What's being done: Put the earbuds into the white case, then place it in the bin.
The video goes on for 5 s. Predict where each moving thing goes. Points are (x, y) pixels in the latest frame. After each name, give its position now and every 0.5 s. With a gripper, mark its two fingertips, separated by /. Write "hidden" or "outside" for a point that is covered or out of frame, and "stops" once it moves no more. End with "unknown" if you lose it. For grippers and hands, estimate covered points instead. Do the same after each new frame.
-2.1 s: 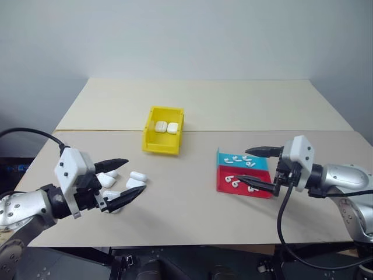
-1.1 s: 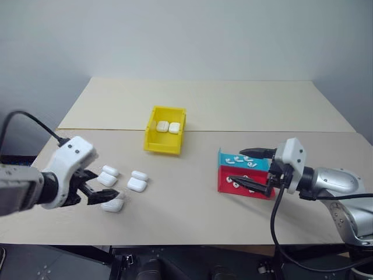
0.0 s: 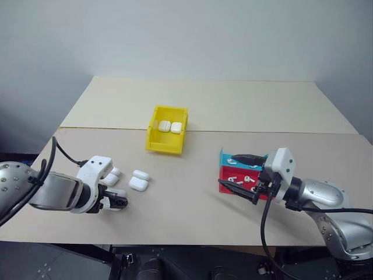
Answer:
white earbud charging case: (115, 199) (117, 199) (118, 198) (107, 174) (156, 140) (207, 152) (216, 166) (217, 169) (218, 170) (219, 171) (221, 172)
white earbud: (256, 190) (257, 191) (257, 191) hidden (258, 191) (255, 190) (255, 190) (255, 190) (254, 190) (249, 182) (243, 167)
left gripper: (108, 188)/(128, 202) (113, 189)/(132, 203) (111, 195)/(128, 202) (99, 171)/(121, 180) (150, 135)/(170, 149) (207, 143)/(219, 166) (217, 155)/(225, 182) (218, 158)/(227, 185) (218, 159)/(228, 186) (219, 160)/(229, 187) (221, 160)/(231, 188)
right gripper: (231, 157)/(218, 180) (231, 158)/(217, 181) (231, 157)/(217, 181) (230, 153)/(217, 176) (239, 141)/(227, 167) (258, 165)/(248, 191) (258, 176)/(256, 195) (256, 180)/(253, 195) (255, 184)/(252, 195) (250, 179)/(248, 186) (244, 164)/(242, 171)

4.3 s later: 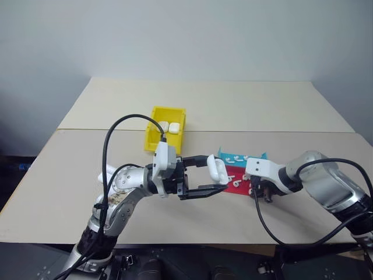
white earbud charging case: (219, 170) (219, 173) (225, 170) (231, 167) (232, 166) (230, 165) (230, 165) (226, 164) (226, 162) stops
white earbud: (253, 191) (244, 170) (242, 162) (240, 155) (235, 151) (231, 154) (231, 157) (227, 156) (227, 154) (226, 151) (225, 149)
left gripper: (219, 159)/(228, 186) (219, 162)/(229, 189) (225, 158)/(235, 187) (230, 155)/(241, 185) (231, 154)/(243, 183) (230, 154)/(242, 183) (229, 154)/(240, 182) (224, 153)/(235, 181) (224, 151)/(235, 179) (223, 149)/(235, 177) (223, 149)/(235, 175)
right gripper: (254, 187)/(251, 195) (245, 167)/(243, 173) (242, 159)/(239, 166) (240, 152)/(236, 160) (235, 148)/(230, 156) (232, 147)/(228, 163) (234, 146)/(230, 167) (236, 146)/(232, 164) (233, 149)/(229, 160) (229, 152)/(227, 157) (226, 152)/(224, 155)

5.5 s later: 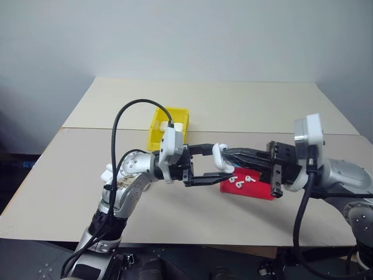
white earbud charging case: (223, 159) (224, 159) (224, 159) (223, 159) (224, 159) (224, 159) (224, 160) (223, 160) (214, 158) (212, 164) (213, 167)
white earbud: (223, 148) (224, 147) (225, 146) (224, 148) (224, 149) (224, 148) (224, 146) (208, 132) (193, 125) (188, 125) (188, 125)
left gripper: (221, 148)/(234, 175) (222, 148)/(234, 175) (222, 149)/(234, 175) (222, 149)/(233, 175) (222, 149)/(234, 176) (222, 149)/(234, 176) (222, 149)/(235, 177) (222, 149)/(233, 177) (213, 148)/(224, 174) (212, 154)/(222, 180) (213, 156)/(223, 182)
right gripper: (223, 150)/(221, 154) (225, 150)/(223, 154) (227, 151)/(226, 154) (228, 152)/(226, 155) (225, 151)/(223, 155) (223, 149)/(221, 152) (227, 146)/(225, 149) (231, 145)/(229, 148) (238, 156)/(237, 169) (239, 168)/(242, 187) (236, 173)/(240, 190)

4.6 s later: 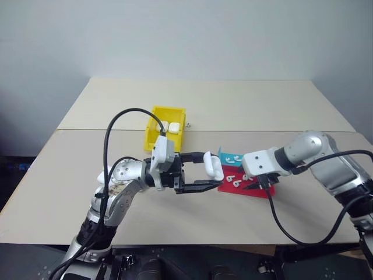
white earbud charging case: (213, 166) (212, 167) (212, 167) (212, 164) (216, 162) (221, 160) (226, 158) (223, 156) (216, 155) stops
white earbud: (237, 183) (237, 184) (237, 184) (235, 175) (233, 166) (231, 156) (228, 147) (225, 150) (217, 148) stops
left gripper: (214, 156)/(223, 183) (213, 156)/(223, 182) (213, 156)/(223, 182) (212, 154)/(222, 180) (215, 152)/(226, 179) (220, 150)/(231, 177) (224, 148)/(236, 176) (221, 147)/(233, 173) (215, 145)/(226, 170) stops
right gripper: (238, 169)/(243, 188) (236, 175)/(240, 190) (236, 179)/(238, 188) (236, 170)/(235, 179) (234, 161)/(231, 170) (232, 151)/(228, 161) (230, 142)/(224, 152) (232, 139)/(227, 156) (244, 131)/(240, 150) (243, 143)/(244, 157) (243, 150)/(245, 161)

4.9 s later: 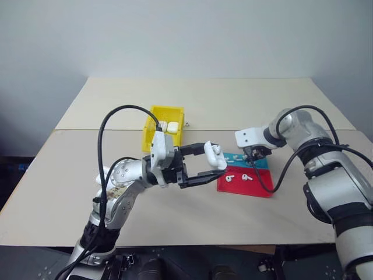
white earbud: (217, 150) (216, 150) (215, 150) (218, 149) (222, 147) (223, 145) (223, 144) (222, 144) (221, 143) (221, 147) hidden
white earbud: (247, 157) (247, 157) (246, 158) (242, 146) (255, 125) (238, 140) (226, 149) (227, 147) (225, 152) (225, 157) (225, 159)
left gripper: (215, 146)/(226, 171) (214, 147)/(226, 171) (213, 147)/(225, 172) (216, 146)/(228, 170) (219, 143)/(232, 169) (219, 142)/(232, 168) stops
right gripper: (243, 150)/(245, 161) (244, 153)/(245, 162) (244, 155)/(246, 162) (242, 143)/(241, 149) (257, 120)/(254, 128) (240, 135)/(235, 143) (228, 145)/(223, 154) (229, 143)/(224, 152) (226, 145)/(222, 160) (220, 130)/(218, 139) (207, 139)/(208, 142)

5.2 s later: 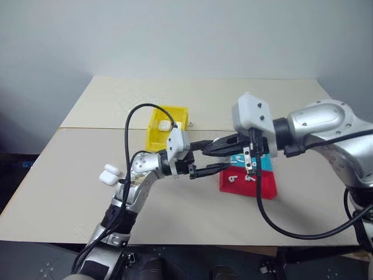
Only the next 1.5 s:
white earbud charging case: (221, 151) (197, 129) (172, 107) (174, 128)
left gripper: (217, 142)/(231, 165) (193, 122)/(207, 137) (164, 104)/(182, 106) (167, 121)/(183, 123)
right gripper: (202, 150)/(202, 153) (219, 143)/(219, 146) (228, 145)/(228, 148) (230, 149)/(231, 151)

